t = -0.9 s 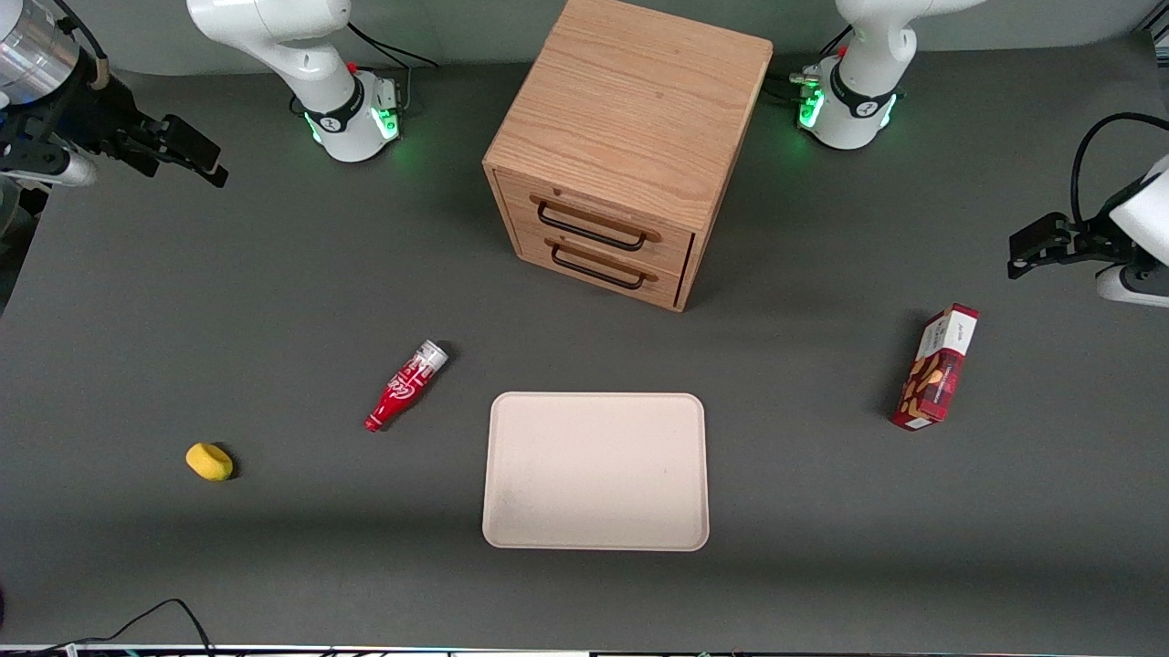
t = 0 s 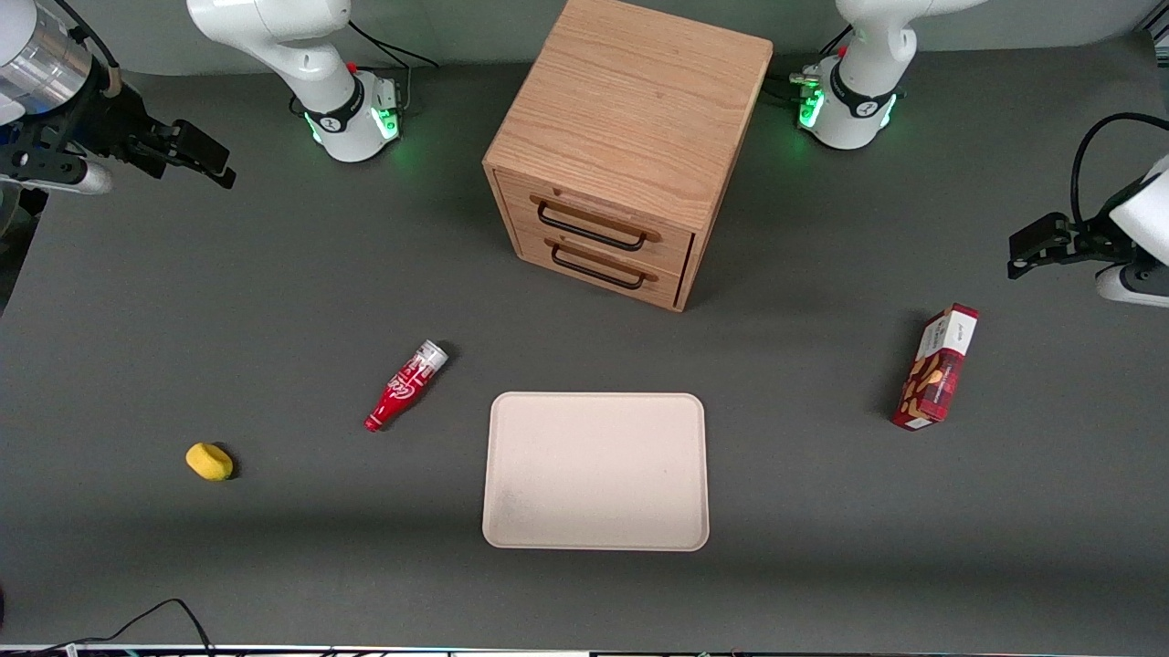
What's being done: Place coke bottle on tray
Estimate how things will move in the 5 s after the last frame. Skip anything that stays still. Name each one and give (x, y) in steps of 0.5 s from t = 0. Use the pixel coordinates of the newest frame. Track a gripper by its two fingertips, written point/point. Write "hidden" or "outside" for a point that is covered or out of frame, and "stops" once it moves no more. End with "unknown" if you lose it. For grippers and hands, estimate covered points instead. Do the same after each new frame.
red coke bottle: (407, 383) (407, 383) (407, 383) (407, 383) (407, 383) (407, 383) (407, 383) (400, 389) (360, 386) (381, 382) (418, 398)
gripper: (165, 172)/(229, 181) (161, 193)/(226, 203) (302, 289)/(353, 321) (369, 352)/(407, 390) (389, 363)/(423, 399) (395, 365)/(427, 398) (400, 369)/(426, 394) (401, 377)/(420, 396) (351, 373)/(378, 389) (343, 364)/(379, 372) (449, 407)/(482, 411)

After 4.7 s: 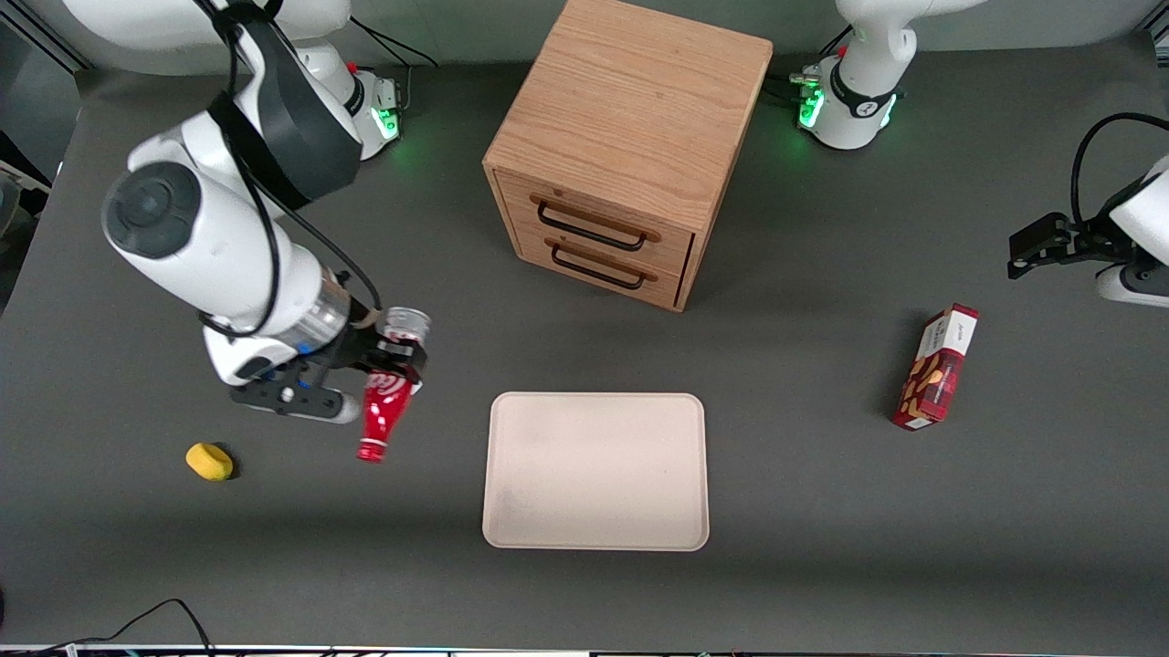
red coke bottle: (391, 381) (433, 407) (476, 433) (512, 455) stops
gripper: (381, 370)/(417, 376) (476, 417)/(507, 421) (497, 440)/(525, 443) (503, 448)/(530, 450) (504, 450)/(531, 452) (491, 452)/(538, 455) (490, 453)/(537, 455) (487, 459)/(535, 461) (471, 462)/(522, 465) (348, 369)/(415, 378) (128, 213)/(202, 235)

